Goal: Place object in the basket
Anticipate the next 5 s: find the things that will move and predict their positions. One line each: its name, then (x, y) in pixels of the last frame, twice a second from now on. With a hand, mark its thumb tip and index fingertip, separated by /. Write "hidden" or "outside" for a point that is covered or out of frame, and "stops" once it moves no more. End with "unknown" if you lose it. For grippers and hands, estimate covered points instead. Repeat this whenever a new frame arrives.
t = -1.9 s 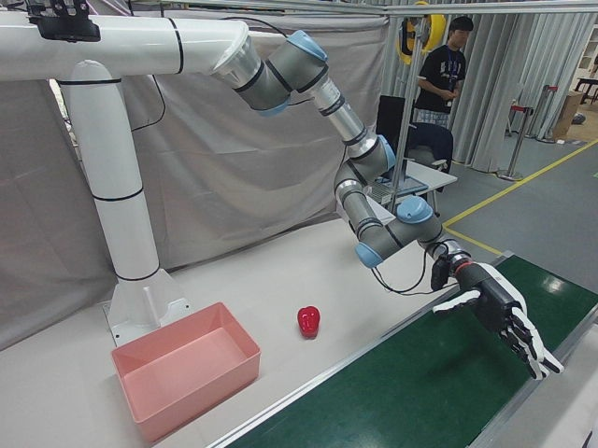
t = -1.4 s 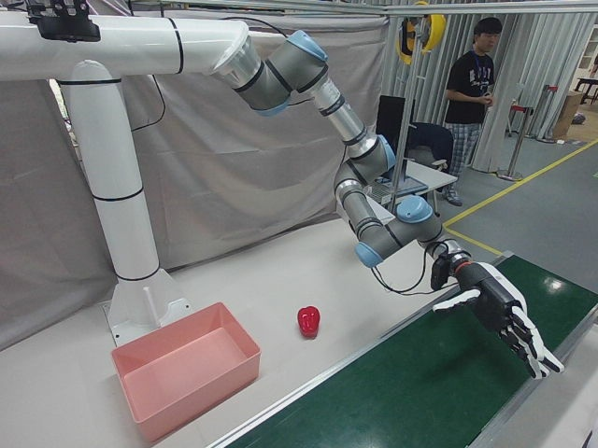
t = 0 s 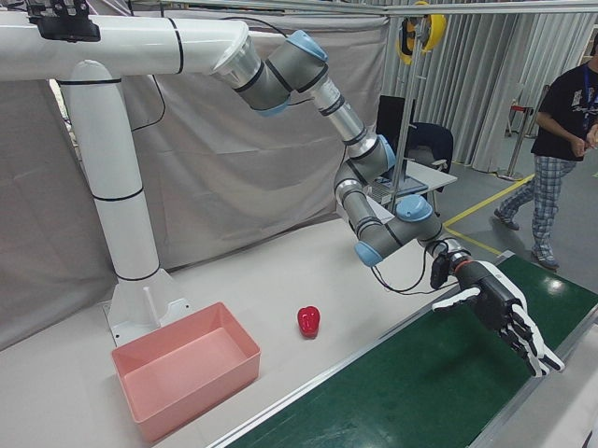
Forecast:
five-fingered robot hand: (433, 307)/(562, 368) (433, 305)/(564, 364) (432, 304)/(563, 361) (431, 303)/(561, 359) (430, 303)/(558, 359) (429, 304)/(556, 360) (430, 303)/(557, 359) (430, 301)/(557, 359) (433, 296)/(561, 353) (438, 287)/(569, 342) (442, 278)/(577, 331)

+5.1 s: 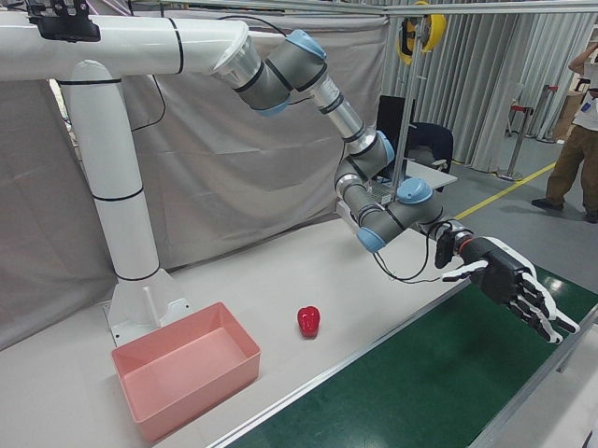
five-fingered robot hand: (443, 277)/(577, 329) (435, 285)/(567, 337) (428, 275)/(555, 322) (422, 258)/(543, 298) (416, 241)/(531, 274) (413, 234)/(525, 264) (412, 233)/(523, 264) (410, 233)/(521, 263) (410, 243)/(522, 278) (411, 266)/(527, 309) (412, 288)/(532, 339)

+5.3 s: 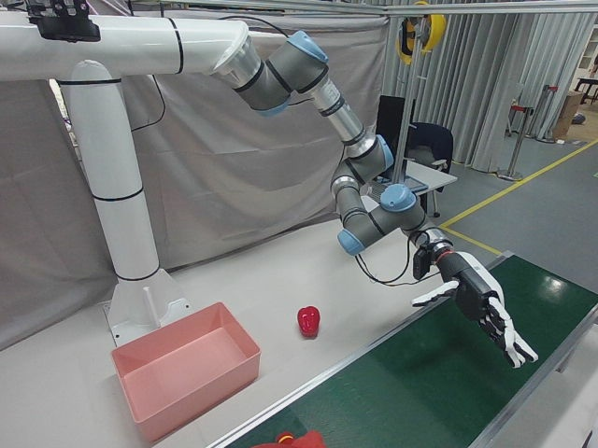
red plush toy: (291, 446) (304, 446) (317, 446) (328, 442) (338, 438) (350, 431) (362, 424) (374, 416) (384, 410) (394, 403) (404, 397)
five-fingered robot hand: (412, 302)/(535, 358) (413, 301)/(537, 358) (414, 300)/(539, 357) (414, 300)/(539, 357) (415, 301)/(539, 357) (415, 302)/(539, 358) (415, 303)/(538, 358) (415, 303)/(537, 358) (406, 314)/(527, 371) (397, 325)/(517, 383) (388, 335)/(507, 394)

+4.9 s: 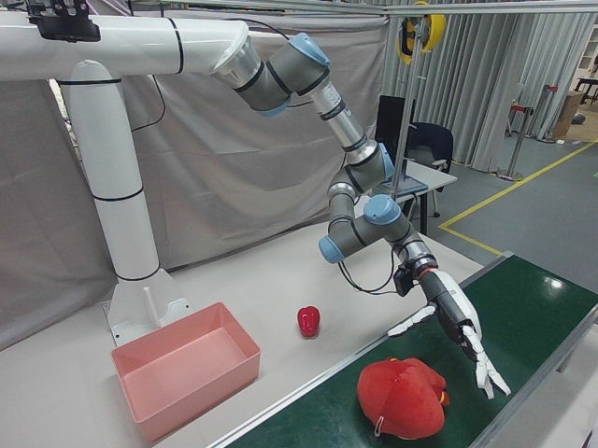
red plush toy: (403, 398) (411, 390) (416, 384) (410, 369) (398, 350) (352, 338) (282, 332) (220, 328) (189, 334) (187, 359) (185, 373)
five-fingered robot hand: (389, 334)/(508, 393) (381, 340)/(498, 402) (375, 344)/(486, 409) (372, 341)/(460, 389) (371, 333)/(428, 355) (330, 325)/(368, 340) (262, 316)/(290, 338) (202, 310)/(221, 337) (178, 304)/(193, 337) (192, 282)/(203, 332) (200, 269)/(208, 329)

